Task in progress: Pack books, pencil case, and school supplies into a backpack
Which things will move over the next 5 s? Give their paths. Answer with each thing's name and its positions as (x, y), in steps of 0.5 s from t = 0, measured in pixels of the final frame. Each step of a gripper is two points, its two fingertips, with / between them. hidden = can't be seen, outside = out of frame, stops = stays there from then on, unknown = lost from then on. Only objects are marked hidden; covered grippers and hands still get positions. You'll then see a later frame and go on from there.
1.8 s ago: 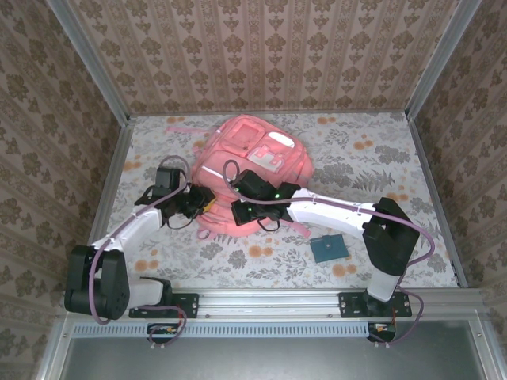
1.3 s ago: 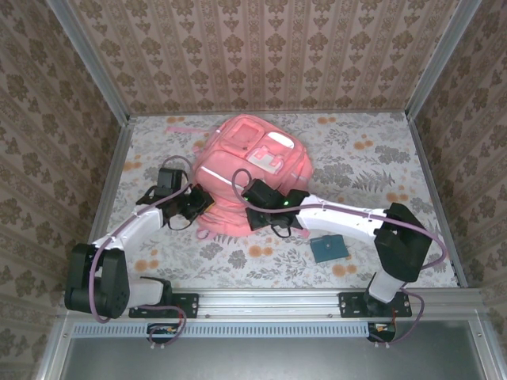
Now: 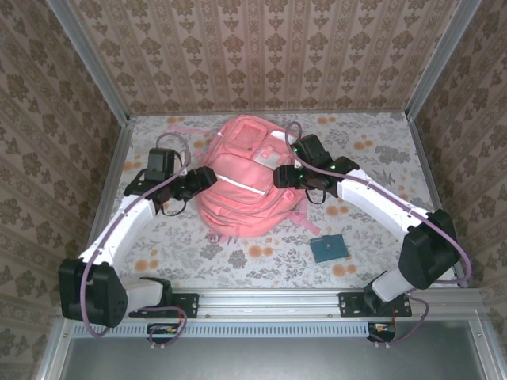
robot's left gripper: (202, 187)/(215, 178) (233, 167)/(240, 165) (256, 164)/(259, 163) (256, 164)/(258, 163) (256, 164)/(258, 163) (256, 164)/(259, 163) (232, 172)/(243, 168) (239, 207)/(250, 203) (249, 205)/(257, 203) (253, 203)/(257, 202) (253, 204)/(253, 204)
robot's right gripper: (278, 177)/(297, 176) (260, 191)/(277, 188) (260, 189)/(274, 186) (257, 188)/(272, 184) (258, 201)/(267, 197) (254, 211)/(261, 207) (270, 186)/(284, 190) (262, 186)/(267, 189) (258, 185)/(260, 186) stops

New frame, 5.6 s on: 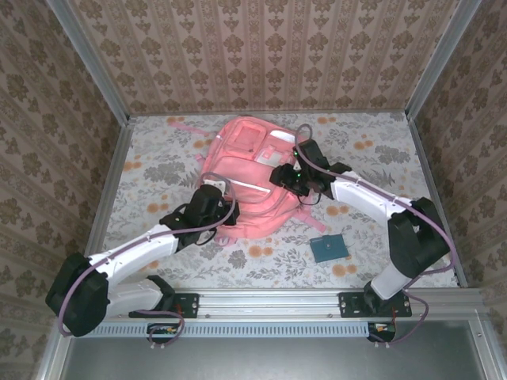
pink backpack: (254, 177) (258, 179) (261, 182) (264, 183) (265, 180) (265, 180) (265, 180) (265, 178) (264, 176) stops
robot's left gripper: (237, 205)/(237, 205) (268, 208)/(268, 208) (272, 209)/(272, 209) (241, 206)/(241, 206) (231, 207)/(238, 208) (249, 212)/(259, 214) (257, 212)/(266, 214) (260, 210)/(270, 212) (254, 205)/(266, 206) (255, 200)/(265, 201) (251, 199)/(261, 199)
robot's right gripper: (272, 178)/(282, 183) (285, 184)/(295, 195) (289, 196)/(290, 198) (294, 192)/(295, 193) (295, 187)/(296, 189) (286, 186)/(294, 196) (279, 187)/(286, 197) (276, 189)/(283, 198) (273, 185)/(274, 187) (267, 183)/(268, 184) (265, 182)/(266, 183)

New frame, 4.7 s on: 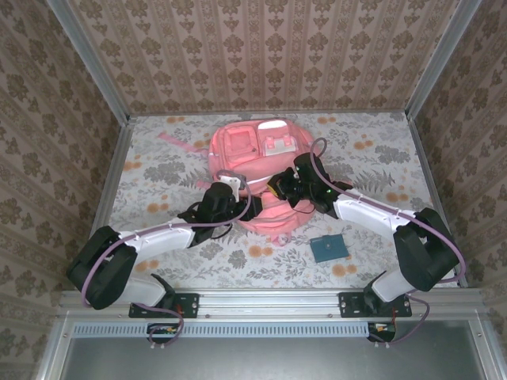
teal wallet: (329, 248) (329, 248) (329, 248) (329, 248) (329, 248) (329, 248) (329, 248) (322, 244) (321, 243) (318, 240) (316, 233)
robot's left gripper: (252, 199)/(261, 200) (252, 199)/(259, 200) (256, 197)/(257, 197) (244, 199)/(244, 199) (221, 197)/(221, 197) (199, 198)/(223, 196) (203, 197)/(229, 196) (209, 199)/(235, 199) (223, 197)/(248, 199) stops
robot's right gripper: (267, 183)/(268, 184) (264, 183)/(265, 183) (260, 183)/(260, 184) (262, 184)/(263, 184) (265, 182)/(273, 190) (318, 212)/(337, 223) (324, 234)/(342, 244) (308, 224)/(325, 232) (330, 245)/(340, 255) (327, 239)/(332, 247) (328, 235)/(328, 236)

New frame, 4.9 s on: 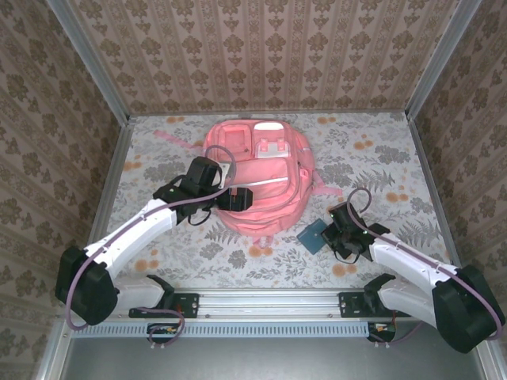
pink backpack: (258, 176) (258, 176) (258, 176) (258, 176) (257, 175) (257, 172) (261, 171) (268, 175) (275, 178) stops
teal wallet: (315, 236) (318, 221) (319, 214) (319, 214) (319, 215) (317, 213) (310, 205) (299, 193) (288, 181) hidden hidden
robot's left gripper: (224, 194)/(249, 196) (236, 184)/(258, 196) (247, 185)/(262, 202) (250, 183)/(262, 200) (249, 181)/(259, 194) (243, 176)/(248, 184) (261, 167)/(261, 168) (281, 165)/(282, 166) (284, 163)/(284, 164) (279, 160)/(290, 168) (231, 182)/(250, 186)
robot's right gripper: (327, 237)/(327, 237) (331, 210)/(331, 210) (333, 210)/(333, 210) (332, 210)/(333, 210) (331, 211)/(331, 211) (329, 209)/(329, 209) (323, 196)/(324, 196) (305, 188)/(305, 188) (294, 169)/(297, 176) (308, 173)/(315, 185) (298, 190)/(309, 200)

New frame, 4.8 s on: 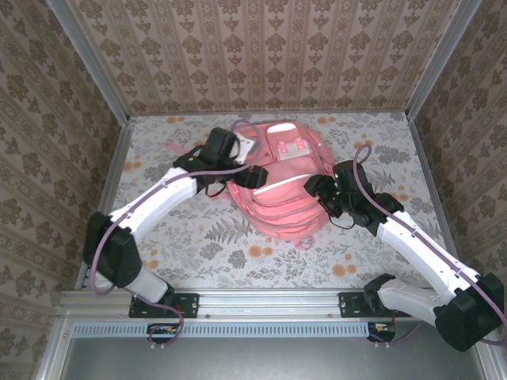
robot's left gripper: (248, 168)/(267, 175) (235, 195)/(250, 200) (253, 199)/(260, 205) (255, 201)/(264, 208) (254, 194)/(262, 199) (261, 198)/(263, 200) (261, 204)/(261, 204) (271, 208)/(272, 209) (240, 189)/(253, 191) (216, 196)/(234, 191) (213, 197)/(231, 190)
robot's right gripper: (308, 184)/(318, 195) (295, 191)/(301, 197) (300, 179)/(302, 181) (299, 179)/(301, 181) (299, 179)/(301, 181) (298, 179)/(301, 181) (296, 181)/(298, 183) (287, 181)/(291, 184) (288, 199)/(301, 202) (259, 213)/(270, 211) (265, 211)/(275, 209)

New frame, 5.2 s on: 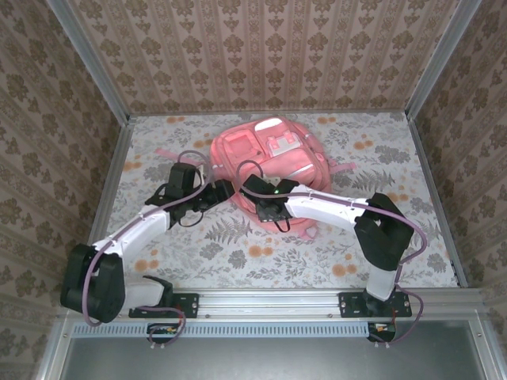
pink backpack: (272, 173) (272, 173) (271, 173) (268, 173) (258, 175) (244, 174) (245, 174) (246, 173) (249, 174) (263, 182) (266, 184)
robot's left gripper: (218, 197)/(233, 189) (235, 194)/(244, 186) (247, 189)/(252, 184) (245, 188)/(245, 188) (219, 178)/(219, 178) (188, 184)/(199, 173) (208, 192)/(212, 184) (210, 190)/(210, 190) (214, 190)/(215, 189) (177, 183)/(198, 169) (131, 183)/(157, 169)
robot's right gripper: (268, 210)/(274, 209) (269, 208)/(270, 208) (261, 207)/(261, 207) (286, 198)/(286, 198) (277, 194)/(278, 194) (233, 203)/(233, 203) (231, 203)/(231, 203) (255, 198)/(255, 198) (266, 189)/(266, 189) (297, 191)/(312, 191) (354, 166)/(385, 176)

